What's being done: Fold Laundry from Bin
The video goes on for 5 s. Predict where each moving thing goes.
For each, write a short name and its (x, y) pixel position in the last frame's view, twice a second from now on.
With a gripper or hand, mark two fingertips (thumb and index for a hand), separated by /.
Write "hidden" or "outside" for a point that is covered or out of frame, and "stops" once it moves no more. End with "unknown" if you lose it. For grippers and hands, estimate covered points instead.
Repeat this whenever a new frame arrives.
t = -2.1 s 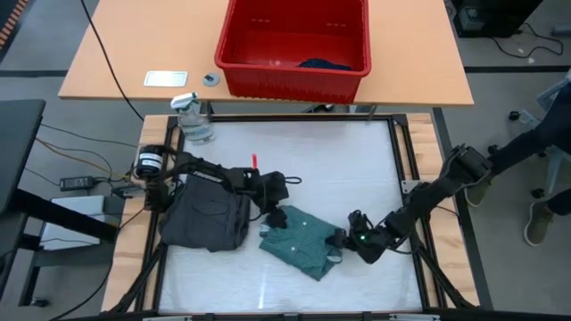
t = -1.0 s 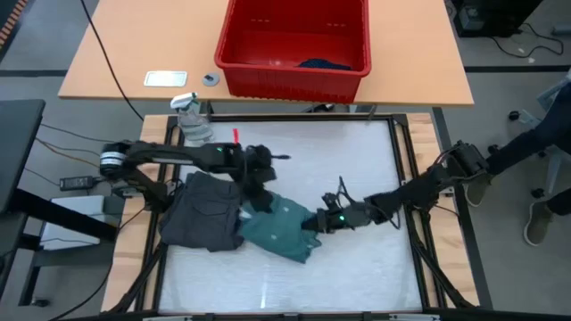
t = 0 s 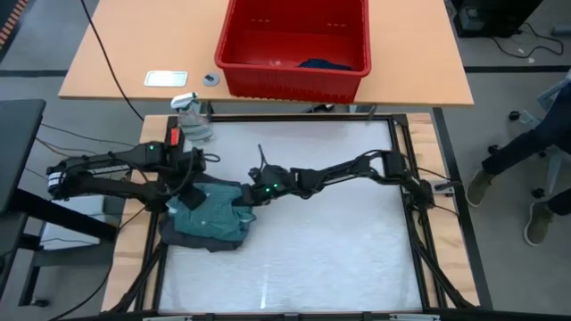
red plastic bin: (294, 44) (294, 44) (294, 44) (294, 44) (294, 44) (294, 44) (294, 44) (294, 44) (298, 50) (309, 71) (310, 80)
navy polka-dot garment: (325, 67) (325, 67) (325, 67) (325, 67) (325, 67) (325, 67) (325, 67) (325, 67) (327, 73) (332, 97) (333, 106)
hand on the left: outside outside outside outside outside (202, 310)/(197, 299) (205, 275)/(200, 260) (210, 255)/(205, 240) (220, 267)/(218, 255) (237, 311)/(231, 302) (249, 318)/(242, 309)
hand on the right: outside outside outside outside outside (402, 315)/(410, 296) (405, 285)/(411, 267) (401, 270)/(407, 254) (403, 274)/(410, 259) outside outside
robot's left gripper: (190, 202)/(191, 202) (186, 196)/(191, 200) (195, 183)/(202, 190) (204, 191)/(210, 196) (250, 129)/(255, 137) (252, 80)/(261, 97) (246, 58)/(253, 74) (249, 56)/(255, 72) (257, 68)/(259, 75) (270, 104)/(271, 110) (268, 133)/(271, 143)
robot's right gripper: (233, 202)/(234, 203) (231, 204)/(238, 203) (237, 197)/(243, 193) (252, 213)/(257, 208) (291, 153)/(293, 144) (332, 102)/(337, 83) (342, 87)/(348, 71) (343, 85)/(348, 72) (350, 85)/(352, 79) (368, 116)/(370, 111) (367, 141)/(375, 130)

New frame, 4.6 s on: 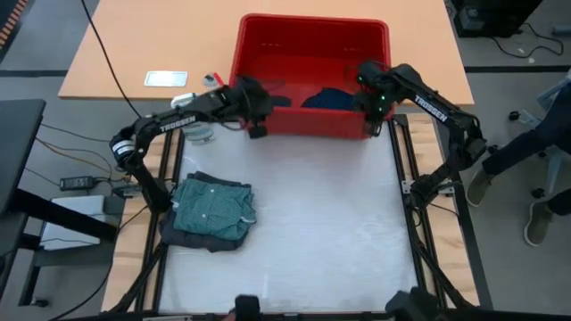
red plastic bin: (311, 76) (310, 81) (309, 86) (308, 89) stops
plain navy shorts: (269, 104) (268, 112) (266, 119) (265, 124) (265, 124) (264, 124) (260, 124) (269, 108) (286, 82) (310, 119) (317, 193)
navy polka-dot garment: (333, 102) (333, 107) (333, 113) (334, 117) stops
hand on the left: (241, 319)/(234, 311) (251, 318)/(244, 309) (261, 316)/(255, 306) (275, 308)/(269, 298) (286, 299)/(281, 287) outside outside outside (250, 296)/(239, 287) outside outside
robot's left gripper: (270, 111)/(271, 118) (267, 132)/(271, 143) (278, 97)/(285, 108) (298, 93)/(305, 102) (304, 102)/(310, 111) (280, 110)/(287, 117) (266, 115)/(272, 123) (268, 117)/(268, 117) (286, 70)/(286, 70) (312, 94)/(313, 94) (321, 172)/(321, 173)
robot's right gripper: (369, 124)/(371, 118) (367, 141)/(375, 130) (357, 122)/(365, 116) (354, 116)/(363, 112) (349, 117)/(359, 114) (340, 116)/(351, 113) (331, 117)/(341, 115) (332, 112)/(341, 110) (342, 92)/(348, 91) (361, 104)/(364, 102) (372, 134)/(374, 131)

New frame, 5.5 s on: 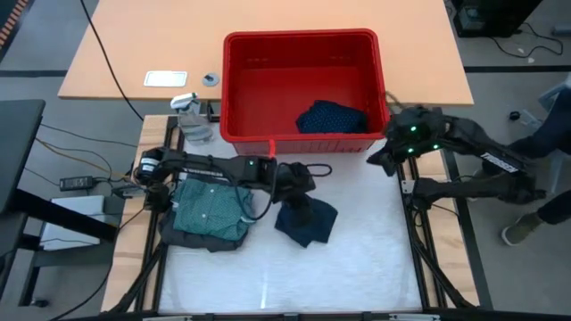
red plastic bin: (304, 91) (304, 91) (303, 79) (302, 67) stops
plain navy shorts: (306, 219) (306, 218) (306, 218) (306, 218) (306, 218) (306, 218) (307, 217) (308, 217) (311, 220) (315, 230) (319, 241)
navy polka-dot garment: (331, 119) (331, 119) (330, 107) (329, 93) stops
robot's left gripper: (309, 202)/(313, 212) (286, 169)/(291, 178) (277, 133)/(282, 141) (280, 127)/(285, 135) (279, 139)/(284, 147) (287, 206)/(288, 218) (290, 223)/(288, 236) (292, 221)/(290, 234) (291, 227)/(291, 228) (307, 217)/(307, 217) (320, 214)/(320, 214)
robot's right gripper: (367, 163)/(369, 160) (360, 166)/(363, 164) (352, 132)/(354, 131) (357, 117)/(357, 117) (357, 128)/(357, 128) (340, 189)/(340, 188) (330, 232)/(330, 223) (321, 248)/(322, 239) (324, 238)/(324, 238) (325, 228)/(326, 225) (339, 230)/(339, 226)

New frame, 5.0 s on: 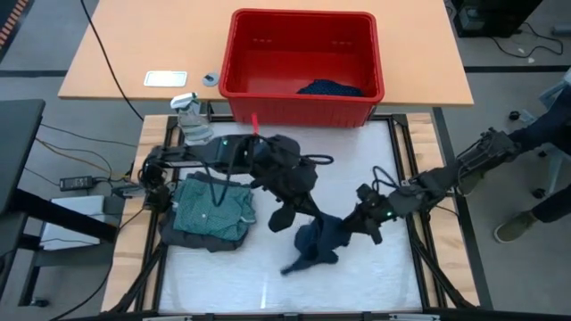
plain navy shorts: (319, 241) (305, 224) (300, 217) (300, 217) (301, 216) (304, 214) (306, 212) (306, 213) (307, 214) (314, 217) (327, 221)
robot's left gripper: (320, 214)/(320, 214) (268, 188)/(268, 188) (281, 177)/(286, 186) (291, 218)/(290, 229) (290, 221)/(289, 232) (295, 210)/(294, 222) (293, 197)/(295, 209) (296, 187)/(299, 198) (293, 179)/(297, 189) (290, 175)/(293, 185) (300, 171)/(299, 182)
robot's right gripper: (339, 230)/(339, 226) (342, 209)/(345, 206) (339, 216)/(345, 213) (324, 220)/(331, 217) (338, 232)/(338, 231) (323, 205)/(323, 206) (328, 187)/(332, 186) (340, 206)/(347, 203) (327, 201)/(339, 199) (330, 204)/(331, 203) (341, 198)/(341, 196)

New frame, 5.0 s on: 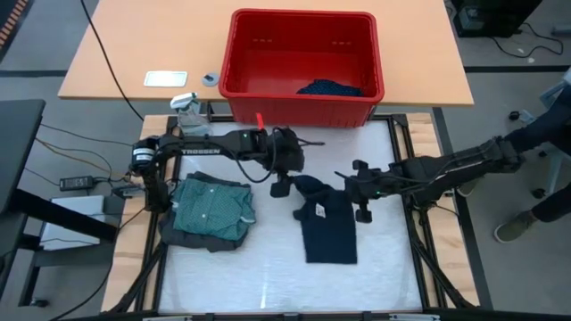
plain navy shorts: (327, 221) (328, 221) (328, 221) (329, 220) (321, 179) (342, 212) (328, 208) (314, 200) (306, 199) (307, 200) (312, 207)
robot's left gripper: (300, 171)/(299, 182) (298, 167)/(295, 178) (306, 173)/(298, 186) (297, 180)/(296, 181) (283, 172)/(283, 173) (295, 214)/(295, 215) (294, 210)/(294, 211) (270, 177)/(273, 182) (274, 183)/(274, 190) (292, 196)/(289, 203) (298, 200)/(295, 208)
robot's right gripper: (341, 198)/(341, 196) (341, 195)/(341, 194) (341, 196)/(341, 195) (341, 196)/(341, 195) (351, 162)/(352, 161) (370, 174)/(371, 173) (333, 157)/(334, 155) (327, 155)/(335, 149) (321, 208)/(325, 199) (309, 240)/(313, 230) (319, 249)/(324, 242)

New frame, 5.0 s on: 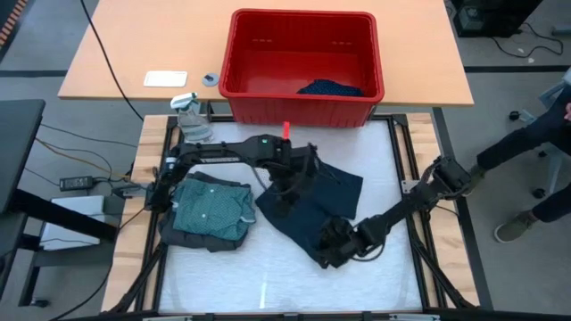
plain navy shorts: (311, 207) (320, 212) (321, 212) (321, 212) (321, 213) (322, 216) (327, 221) (329, 215) (325, 204) stops
robot's left gripper: (297, 201)/(294, 208) (294, 207)/(292, 216) (277, 228)/(273, 235) (277, 224)/(270, 235) (277, 217)/(272, 225) (278, 222)/(274, 230) (277, 241)/(277, 241) (293, 196)/(293, 196) (294, 180)/(294, 184) (290, 178)/(291, 182) (283, 203)/(285, 208)
robot's right gripper: (317, 248)/(323, 241) (339, 265)/(343, 257) (340, 274)/(342, 263) (335, 273)/(338, 263) (335, 270)/(337, 265) (337, 271)/(339, 268) (351, 279)/(351, 279) (367, 211)/(368, 210) (362, 187)/(366, 185) (342, 201)/(348, 196) (345, 212)/(352, 208)

